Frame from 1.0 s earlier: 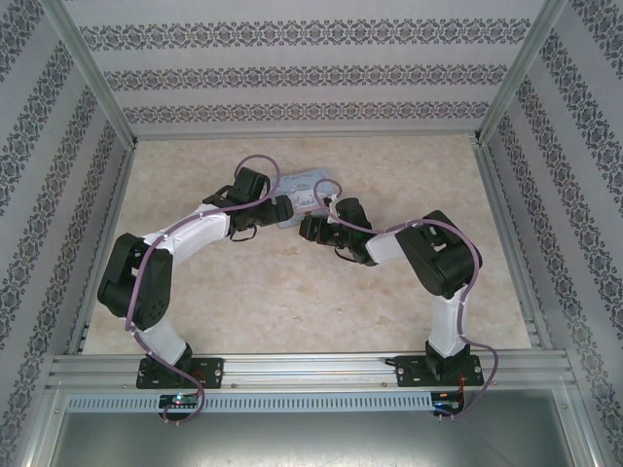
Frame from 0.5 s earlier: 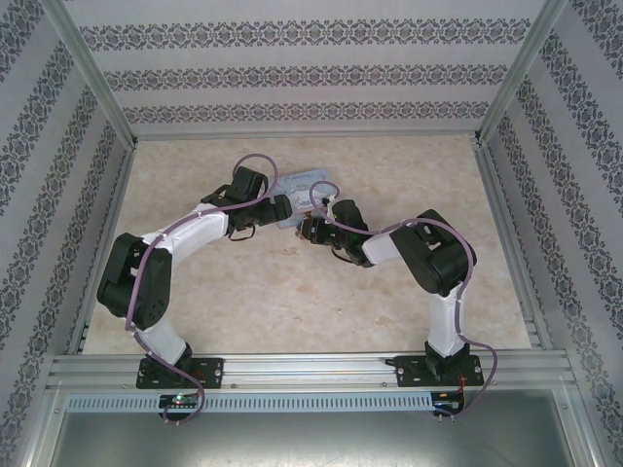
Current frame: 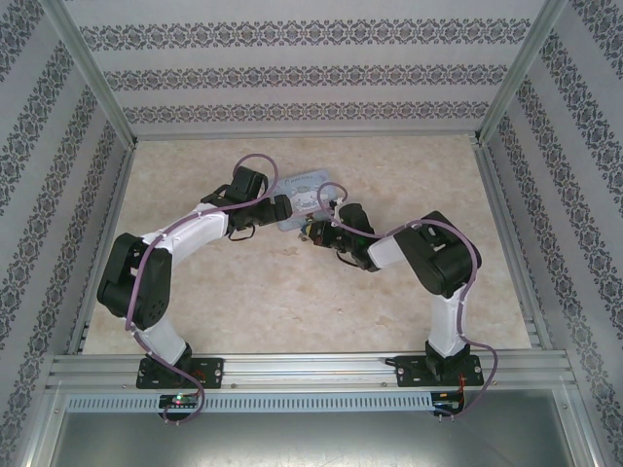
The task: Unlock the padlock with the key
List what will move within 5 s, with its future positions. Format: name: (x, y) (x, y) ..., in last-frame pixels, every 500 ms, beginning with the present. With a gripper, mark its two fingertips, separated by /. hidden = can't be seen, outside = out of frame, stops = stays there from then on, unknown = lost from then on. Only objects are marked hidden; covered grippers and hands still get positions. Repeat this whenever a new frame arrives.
small teal padlock: (306, 228) (311, 233) (315, 233) (318, 232) (320, 228) (324, 223) (331, 220) (345, 222) (361, 243) (375, 259) (375, 259)
small silver keys: (303, 236) (309, 241) (313, 243) (313, 243) (314, 239) (317, 234) (324, 230) (335, 229) (349, 247) (359, 261) (359, 261)
robot's left gripper: (254, 218)/(285, 210) (263, 209)/(296, 207) (265, 213)/(298, 216) (267, 213)/(300, 216) (268, 211)/(301, 214) (271, 210)/(303, 213) (273, 209)/(305, 212) (273, 209)/(305, 212) (275, 214)/(308, 218) (273, 210)/(307, 213) (222, 196)/(261, 194)
robot's right gripper: (310, 230)/(311, 230) (317, 234)/(317, 235) (321, 234)/(321, 234) (323, 232)/(324, 233) (326, 227)/(327, 227) (331, 223)/(331, 223) (337, 220)/(337, 221) (349, 221)/(349, 221) (366, 244)/(366, 244) (376, 242)/(392, 260) (404, 198)/(431, 215)

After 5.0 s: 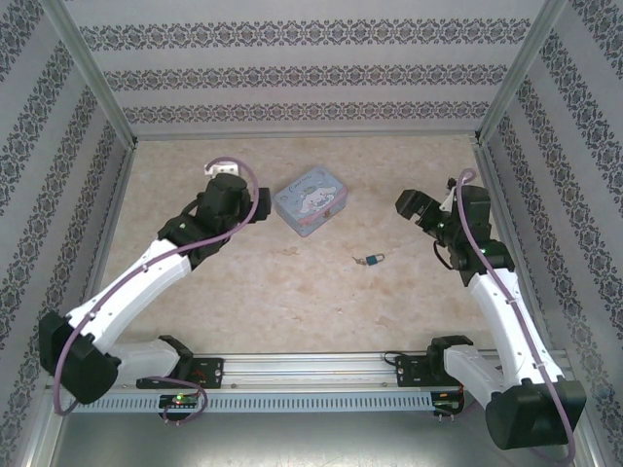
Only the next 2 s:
robot's left gripper: (223, 196)/(261, 194) (184, 212)/(222, 212) (175, 228)/(210, 227) (182, 222)/(215, 221) (185, 221)/(218, 221)
robot's right gripper: (403, 199)/(430, 216) (424, 202)/(458, 214) (418, 210)/(453, 217) (406, 211)/(439, 213) (405, 210)/(438, 212)

